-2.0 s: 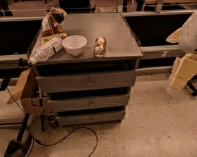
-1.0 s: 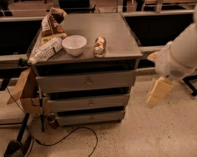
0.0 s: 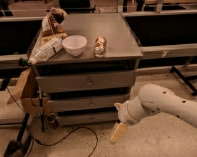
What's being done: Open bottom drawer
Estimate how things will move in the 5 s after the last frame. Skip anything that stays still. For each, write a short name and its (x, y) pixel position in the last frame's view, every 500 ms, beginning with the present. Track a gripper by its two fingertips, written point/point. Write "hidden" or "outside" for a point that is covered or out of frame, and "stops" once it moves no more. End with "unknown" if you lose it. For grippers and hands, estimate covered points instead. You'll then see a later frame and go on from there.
robot gripper with yellow fingers: (112, 143)/(114, 105) (107, 139)/(110, 103) (103, 136)/(106, 102) (99, 137)/(102, 110) (98, 140)/(100, 115) (99, 139)/(102, 114) (103, 136)/(108, 112) (104, 134)/(110, 112) (106, 132)/(111, 111) stops

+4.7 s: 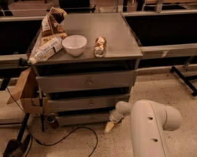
grey drawer with knob: (91, 116) (91, 116) (91, 116) (91, 116) (91, 116) (91, 116) (91, 117) (91, 119) stops
robot gripper with yellow fingers: (106, 133)/(110, 112) (107, 133)/(110, 111) (107, 132)/(110, 110) (106, 132)/(109, 109) (106, 131)/(108, 109) (105, 125)/(108, 110) (106, 122)/(108, 113) (106, 121)/(107, 116) (106, 122)/(107, 117) (103, 129)/(106, 116) (100, 136)/(105, 116)

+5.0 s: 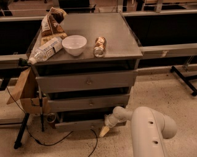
grey drawer with knob: (91, 120) (91, 120) (91, 121) (91, 122) (91, 122) (91, 122) (91, 123) (92, 124) (92, 125) (92, 125) (92, 126)
robot gripper with yellow fingers: (100, 136)/(105, 116) (100, 133)/(104, 118) (100, 130)/(102, 121) (100, 128)/(102, 122) (100, 128)/(101, 123) (100, 128)/(101, 123) (100, 129)/(101, 124) (100, 133)/(102, 124) (99, 143)/(104, 123) (102, 147)/(107, 127) (103, 146)/(108, 129)

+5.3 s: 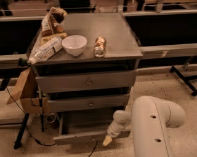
robot gripper with yellow fingers: (104, 145)/(108, 130) (107, 140)/(109, 132) (108, 139)/(109, 134) (108, 141)/(109, 135) (108, 141)/(109, 136) (107, 141)/(109, 136) (107, 143)/(109, 135) (108, 156)/(111, 134) (111, 156)/(113, 136) (111, 156)/(113, 140) (111, 151)/(113, 143)

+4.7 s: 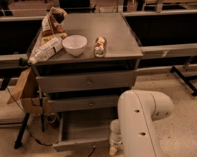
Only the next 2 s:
robot gripper with yellow fingers: (111, 155)/(113, 141) (112, 150)/(113, 144) (112, 147)/(112, 145) (112, 147)/(112, 144) (112, 146)/(113, 143)

